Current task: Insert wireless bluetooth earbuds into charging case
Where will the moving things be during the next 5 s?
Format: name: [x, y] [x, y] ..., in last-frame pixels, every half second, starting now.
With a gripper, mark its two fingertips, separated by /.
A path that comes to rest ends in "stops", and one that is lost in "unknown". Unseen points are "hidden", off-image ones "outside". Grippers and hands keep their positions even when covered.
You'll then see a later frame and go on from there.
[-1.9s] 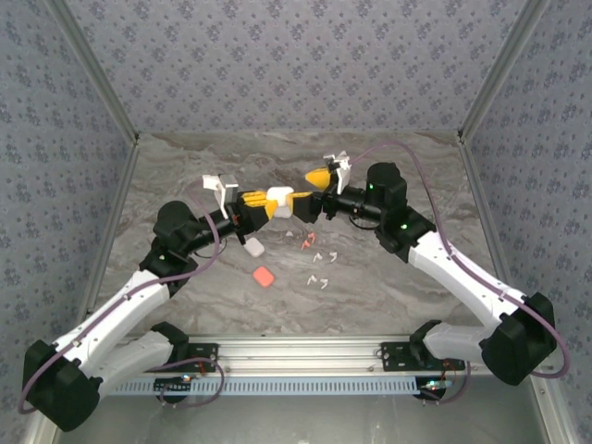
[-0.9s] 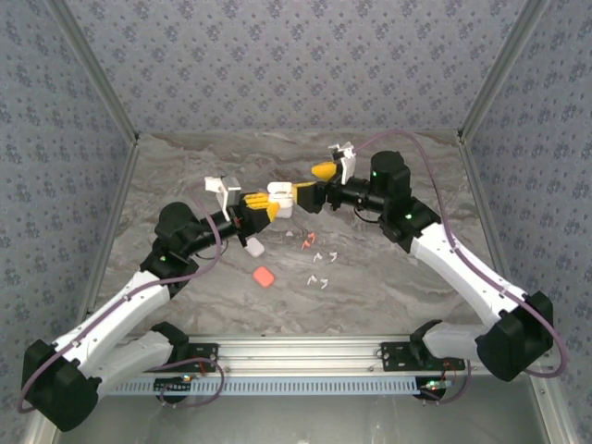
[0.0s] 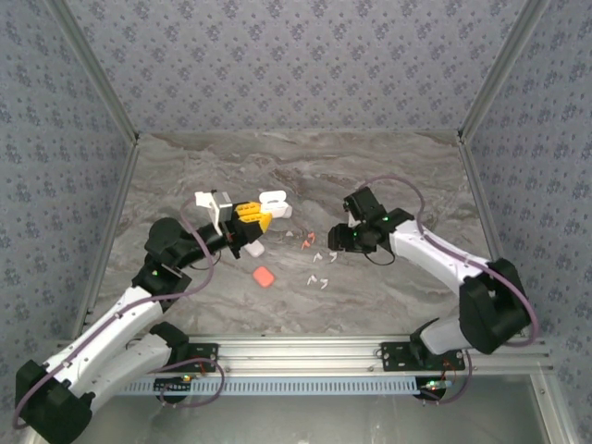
white charging case: [274, 203] [274, 205] [274, 206] [273, 206] [272, 207] [283, 209] [288, 210] stops
white earbud: [333, 256] hidden [333, 256] hidden hidden [322, 204] [313, 202] [301, 200] [300, 204] [299, 207] [296, 209]
robot's left gripper: [265, 206]/[268, 210] [265, 207]/[268, 211] [265, 208]/[268, 211] [264, 208]/[267, 212] [264, 209]/[267, 212] [273, 209]/[275, 211] [283, 210]/[285, 213] stops
robot's right gripper: [333, 242]/[349, 243] [330, 255]/[341, 255] [328, 254]/[338, 254] [330, 253]/[336, 253] [328, 241]/[334, 240] [328, 209]/[333, 205] [311, 200]/[316, 194] [302, 203]/[306, 196] [300, 207]/[304, 201] [300, 211]/[305, 204] [298, 210]/[309, 191]

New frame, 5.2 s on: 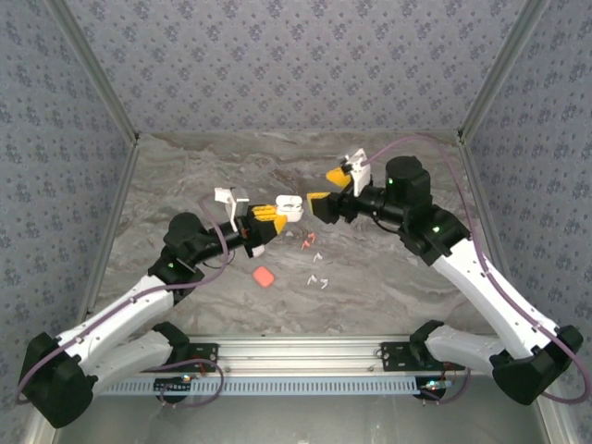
white charging case: [289, 208] [283, 211] [278, 216] [278, 217] [279, 217] [279, 217] [280, 217] [285, 218] [290, 219] stops
white earbud: [295, 209] [289, 212] [285, 217] [285, 217] [286, 218] [287, 218] [288, 218] [293, 219] [297, 219] hidden hidden
white earbud: [317, 257] [317, 257] [317, 257] [317, 257] hidden hidden [314, 263] hidden [299, 201] [288, 208] [286, 214]
robot's left gripper: [282, 209]/[284, 212] [275, 212]/[277, 215] [269, 217]/[272, 221] [269, 218]/[271, 221] [269, 218]/[272, 221] [272, 218]/[274, 222] [272, 218]/[274, 222] [279, 217]/[281, 220] [284, 219]/[287, 222] stops
robot's right gripper: [309, 195]/[327, 175] [328, 224]/[348, 223] [313, 248]/[329, 246] [308, 253]/[321, 251] [310, 257]/[319, 255] [313, 258]/[320, 256] [316, 253]/[321, 251] [324, 204]/[330, 202] [297, 192]/[302, 188] [289, 200]/[293, 196] [289, 209]/[293, 205]

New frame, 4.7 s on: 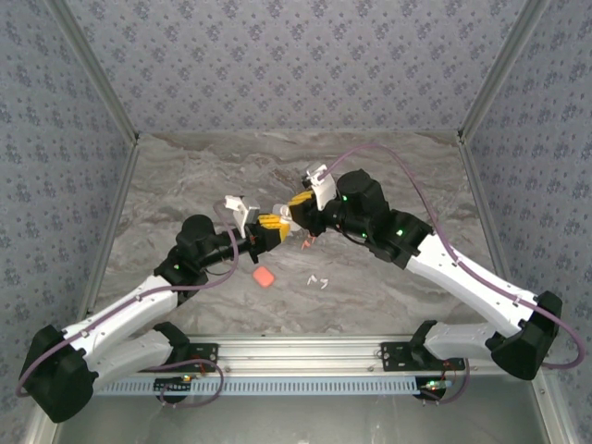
white charging case: [290, 219] [290, 219] [291, 218] [292, 214] [294, 206] [295, 207] [296, 209] [297, 212] [273, 210] [256, 208] [257, 209]
robot's left gripper: [285, 219]/[287, 221] [285, 219]/[287, 222] [285, 219]/[287, 222] [285, 215]/[287, 218] [288, 207]/[289, 210] [288, 207]/[289, 210] [290, 209]/[291, 212] [291, 210]/[293, 213] [268, 200]/[271, 201] [244, 209]/[247, 208] [253, 208]/[255, 207]
robot's right gripper: [289, 204]/[293, 200] [286, 211]/[291, 207] [283, 215]/[292, 206] [317, 197]/[339, 186] [303, 203]/[315, 196] [292, 203]/[300, 196] [295, 207]/[304, 198] [299, 208]/[313, 198] [339, 202]/[368, 200] [343, 211]/[374, 211] [340, 215]/[371, 216]

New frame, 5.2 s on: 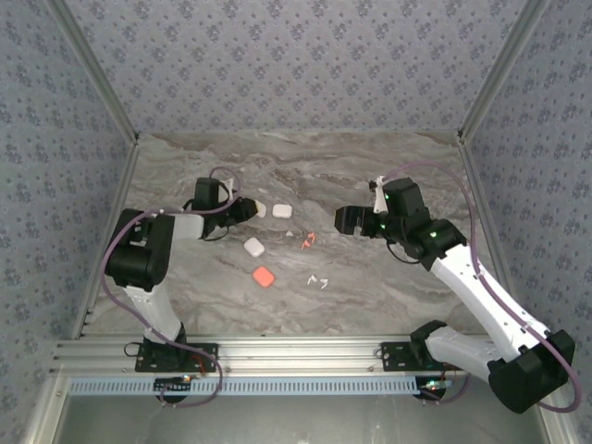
white charging case: [253, 247] [253, 247] [253, 247] hidden hidden hidden [277, 215] [279, 212] [280, 213] stops
robot's left gripper: [253, 206]/[257, 205] [243, 206]/[256, 202] [208, 177]/[232, 173] [162, 205]/[189, 189] [165, 213]/[190, 197] [174, 211]/[197, 197] [221, 203]/[234, 199] [262, 207]/[269, 210] [277, 214]/[281, 215] [278, 211]/[280, 211] [280, 209]/[283, 212]
robot's right gripper: [339, 216]/[370, 217] [336, 222]/[367, 222] [291, 245]/[320, 235] [251, 256]/[271, 242] [249, 255]/[265, 243] [259, 254]/[269, 245] [275, 225]/[284, 213] [279, 221]/[288, 206] [279, 221]/[287, 207] [278, 231]/[294, 202] [299, 226]/[322, 201]

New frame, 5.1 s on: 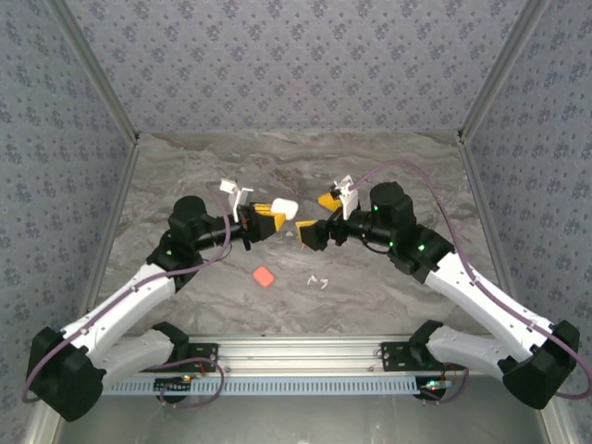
white charging case: [284, 209] [284, 207] [282, 206] [279, 205] [275, 206] [272, 208] [272, 209] [275, 210] [284, 211] [290, 212] [290, 212]
white earbud: [324, 283] [324, 283] [324, 283] [324, 283] [324, 283] [324, 283] [324, 283] [321, 267] [312, 227] [304, 204] [298, 205]
robot's left gripper: [282, 209]/[284, 212] [281, 208]/[284, 212] [281, 210]/[284, 213] [280, 209]/[282, 212] [271, 210]/[274, 214] [270, 212]/[273, 216] [269, 211]/[272, 215] [270, 213]/[273, 216] [281, 214]/[283, 217] [288, 216]/[290, 220] [289, 215]/[290, 219]
robot's right gripper: [297, 224]/[319, 200] [289, 212]/[311, 192] [291, 200]/[314, 182] [303, 200]/[328, 183] [325, 245]/[343, 243] [322, 276]/[335, 275] [320, 281]/[328, 279] [323, 265]/[329, 263] [321, 212]/[326, 209] [300, 202]/[304, 197] [300, 204]/[303, 199]

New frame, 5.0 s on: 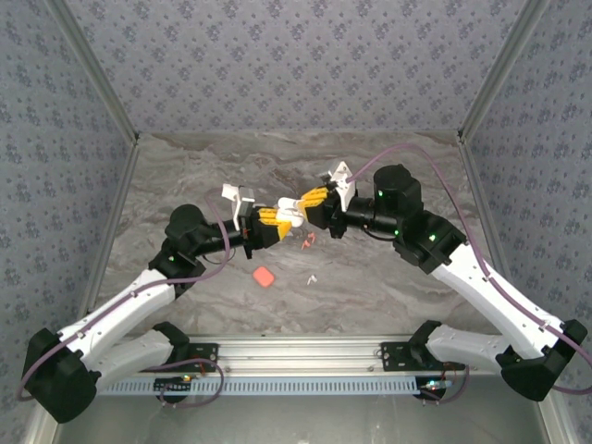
white charging case: [290, 212] [290, 211] [290, 211] [286, 207] [267, 197] [266, 198] [266, 200] [267, 200] [268, 201] [273, 201] [284, 201]
white earbud: [298, 205] [300, 210] [297, 212] [292, 208] [275, 198] [274, 199] [274, 201] [275, 201] [275, 202] [280, 202] [290, 203]
robot's left gripper: [289, 215]/[290, 219] [288, 214]/[290, 218] [289, 214]/[290, 218] [285, 210]/[287, 214] [263, 201]/[267, 205] [263, 202]/[266, 206] [263, 203]/[267, 207] [263, 203]/[267, 207] [265, 204]/[269, 207] [266, 204]/[269, 207] [280, 206]/[282, 209]
robot's right gripper: [300, 204]/[303, 199] [301, 207]/[304, 203] [296, 213]/[300, 206] [302, 205]/[315, 188] [313, 239]/[327, 235] [309, 275]/[320, 271] [300, 278]/[310, 274] [305, 280]/[315, 276] [310, 283]/[318, 279] [314, 277]/[320, 274] [328, 201]/[334, 198]

